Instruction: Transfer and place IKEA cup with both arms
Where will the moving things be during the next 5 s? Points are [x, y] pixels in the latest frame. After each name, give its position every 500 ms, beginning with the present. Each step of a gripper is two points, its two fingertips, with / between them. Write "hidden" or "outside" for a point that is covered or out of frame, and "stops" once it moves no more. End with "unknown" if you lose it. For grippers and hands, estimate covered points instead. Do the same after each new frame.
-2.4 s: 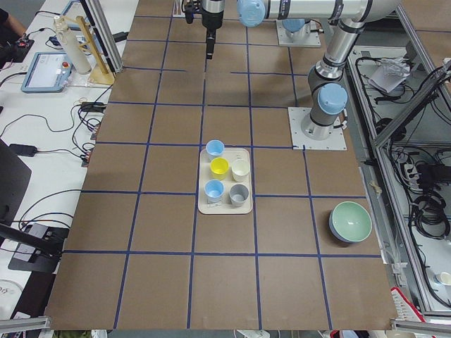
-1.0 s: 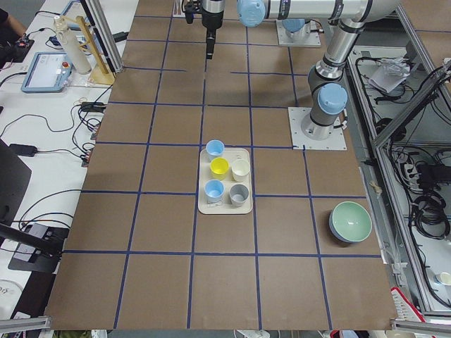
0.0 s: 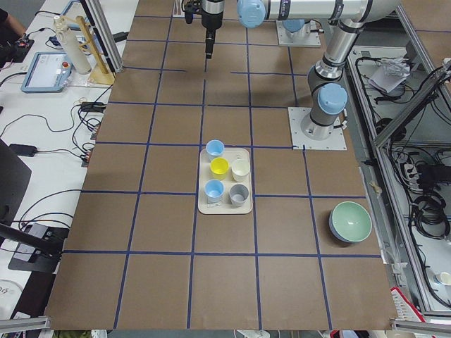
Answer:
robot's left gripper: [209, 59]/[210, 44] [209, 61]/[209, 43] [212, 54]/[211, 34] [213, 40]/[211, 18] [210, 27]/[208, 3] [206, 15]/outside [206, 10]/outside [209, 5]/outside outside outside outside
robot's right gripper: outside outside outside outside outside outside/[206, 1] outside/[206, 4] outside/[209, 7] stops

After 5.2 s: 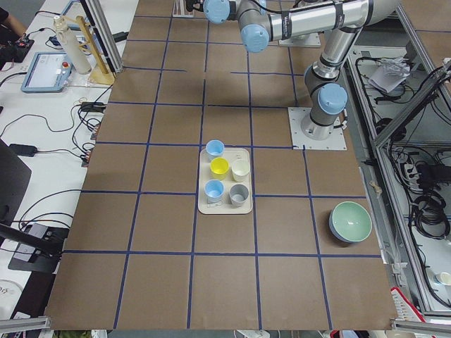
pink cup: hidden hidden [214, 77] [222, 98] [232, 124] [239, 144] [238, 147] [238, 150] stops
robot's left gripper: outside [204, 14]/[204, 13] [210, 60]/[210, 59] [228, 100]/[228, 100] [239, 127]/[239, 127] [241, 140]/[241, 139] [238, 143]/[238, 142] [238, 145]/[238, 144] [237, 147]/[237, 139] [234, 137]/[236, 120] [225, 102]/[225, 86]
robot's right gripper: outside/[210, 8] outside outside outside outside outside stops

